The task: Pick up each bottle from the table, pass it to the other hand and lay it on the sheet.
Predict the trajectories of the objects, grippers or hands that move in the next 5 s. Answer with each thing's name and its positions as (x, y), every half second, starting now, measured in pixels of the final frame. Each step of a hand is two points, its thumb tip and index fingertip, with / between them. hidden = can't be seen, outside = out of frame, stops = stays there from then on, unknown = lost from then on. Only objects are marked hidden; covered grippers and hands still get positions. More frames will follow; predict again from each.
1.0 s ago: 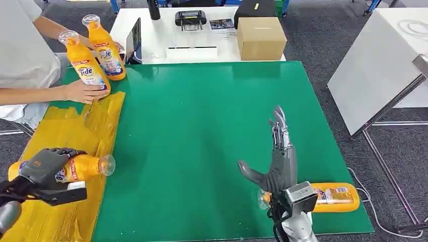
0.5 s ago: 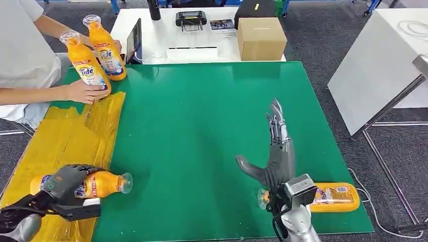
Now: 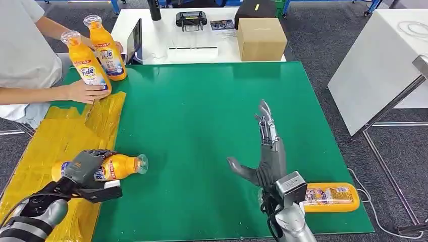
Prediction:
orange detergent bottle: (98, 168) (92, 158) (90, 156) (90, 158) (90, 158) (74, 153) (54, 145) (40, 135) (48, 114) (55, 92) (60, 80)
orange detergent bottle: (312, 197) (312, 197) (312, 197) (312, 197) (312, 197) (312, 197) (312, 197) (311, 197) (309, 193) (306, 190) (288, 183)
left robot hand: (106, 182)/(116, 153) (109, 174)/(114, 141) (121, 171)/(120, 134) (138, 172)/(121, 127) (144, 185)/(125, 137) (145, 190)/(126, 141) (145, 191)/(125, 142) (145, 192)/(124, 143) (146, 192)/(126, 143) (147, 191)/(128, 143) (158, 192)/(142, 145)
right robot hand: (228, 159)/(261, 103) (224, 160)/(256, 104) (223, 161)/(255, 105) (223, 161)/(255, 109) (229, 185)/(236, 140) (250, 198)/(253, 158) (274, 206)/(279, 171) (296, 212)/(301, 181) (302, 209)/(307, 178) (309, 205)/(313, 175) (300, 198)/(303, 168)
human hand on the left: (92, 80)/(107, 88) (92, 80)/(107, 88) (92, 80)/(107, 88) (92, 80)/(107, 88) (76, 89)/(83, 95) (62, 102)/(71, 107) (51, 116)/(64, 121) (43, 125)/(59, 129) (50, 113)/(64, 118) (57, 101)/(69, 108) (62, 94)/(73, 101)

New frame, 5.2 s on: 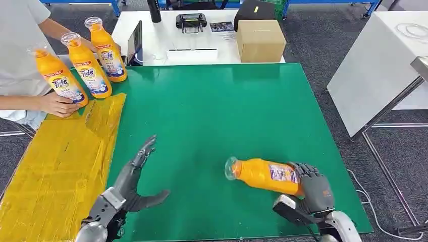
orange detergent bottle: (272, 176) (287, 140) (209, 148) (185, 160) (182, 164) (177, 160) (145, 145) (90, 154) (87, 159) (94, 159) (96, 154)
left robot hand: (169, 193)/(155, 147) (194, 202)/(191, 150) (197, 191)/(196, 145) (195, 182)/(186, 140) (193, 176)/(189, 132) (189, 170)/(184, 138) (162, 156)/(146, 134) (111, 169)/(119, 142) (104, 172)/(116, 144) (108, 172)/(116, 143) (109, 168)/(115, 140)
right robot hand: (286, 193)/(289, 163) (272, 159)/(301, 139) (196, 177)/(221, 160) (180, 194)/(198, 168) (178, 194)/(196, 171) (181, 193)/(199, 166) (196, 185)/(218, 142) (234, 169)/(270, 128) (242, 159)/(281, 116) (240, 154)/(280, 109) (238, 154)/(277, 110)

